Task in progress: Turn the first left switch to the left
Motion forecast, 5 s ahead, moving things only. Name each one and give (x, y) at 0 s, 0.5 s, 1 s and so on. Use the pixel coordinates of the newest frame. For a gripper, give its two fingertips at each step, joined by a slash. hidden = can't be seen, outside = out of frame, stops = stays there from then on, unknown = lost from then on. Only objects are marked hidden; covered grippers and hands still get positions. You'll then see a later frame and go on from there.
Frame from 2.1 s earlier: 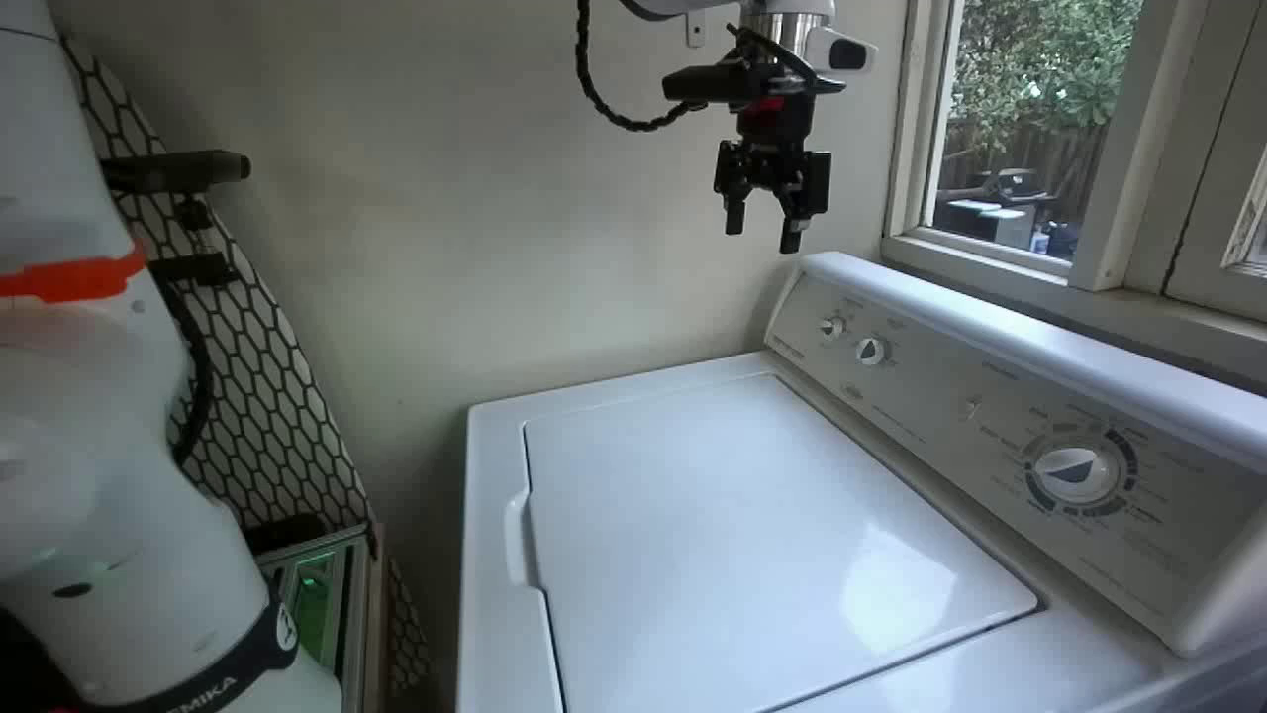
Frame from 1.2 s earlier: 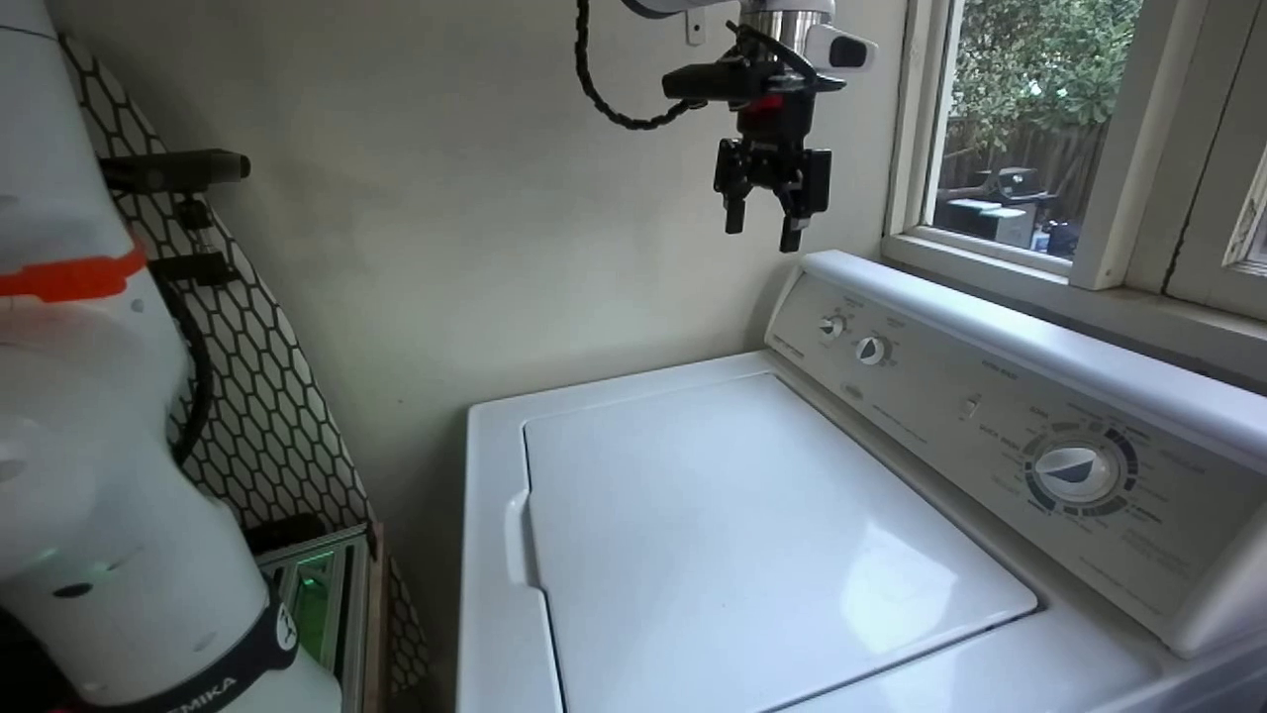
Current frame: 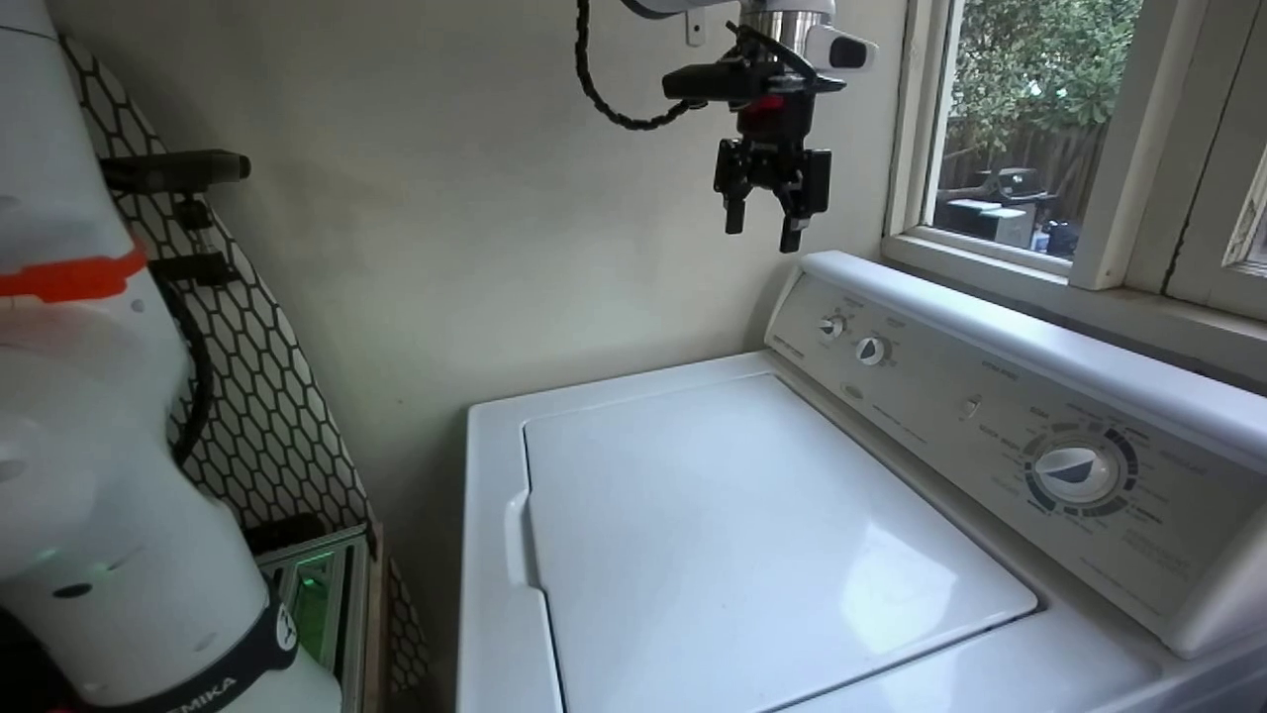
gripper: (789, 254)/(737, 238) (807, 265)/(768, 236) (817, 281)/(786, 247) (816, 274)/(789, 233) (817, 312)/(806, 263) (817, 320)/(809, 270) (826, 338)/(824, 287) (818, 346)/(822, 296) (820, 340)/(823, 312) stops

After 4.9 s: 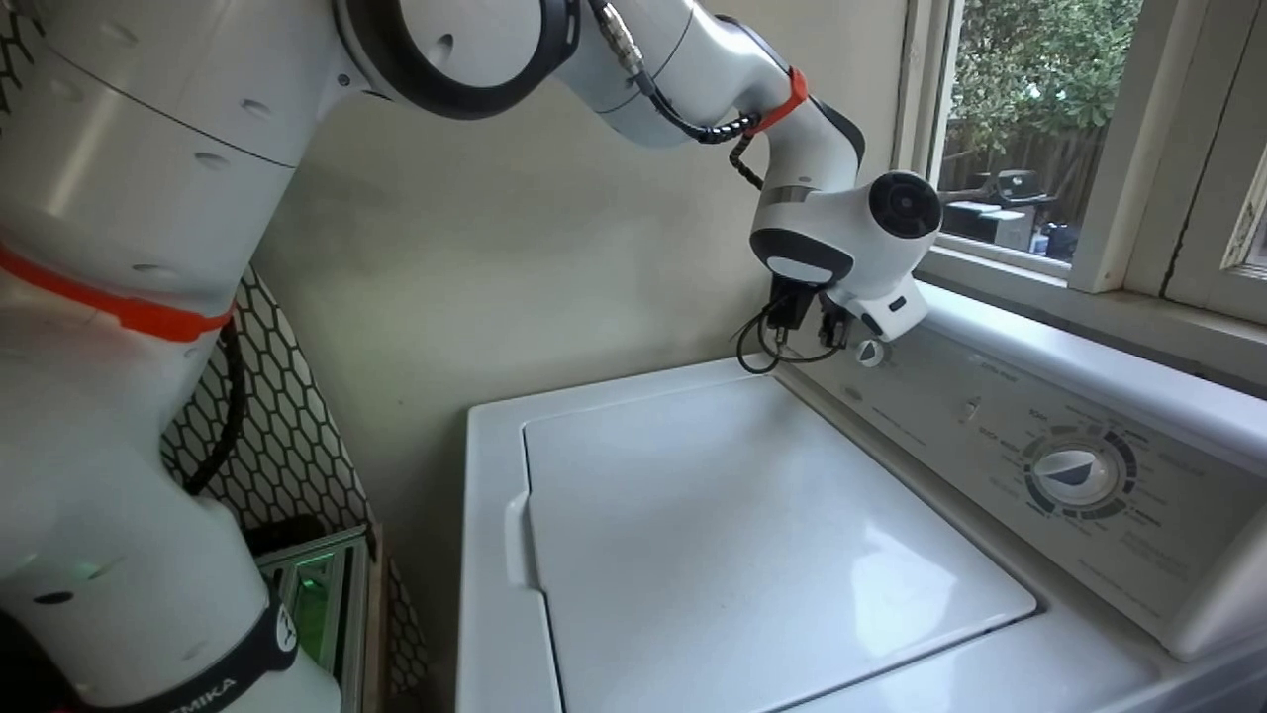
gripper: (823, 336)/(825, 314) (821, 334)/(822, 326) (822, 334)/(822, 326) (823, 333)/(822, 326) (823, 333)/(821, 327) (824, 333)/(822, 327) (825, 331)/(824, 326) (825, 330)/(824, 325) (823, 332)/(821, 319) (796, 337)/(802, 307) (748, 291)/(767, 272)

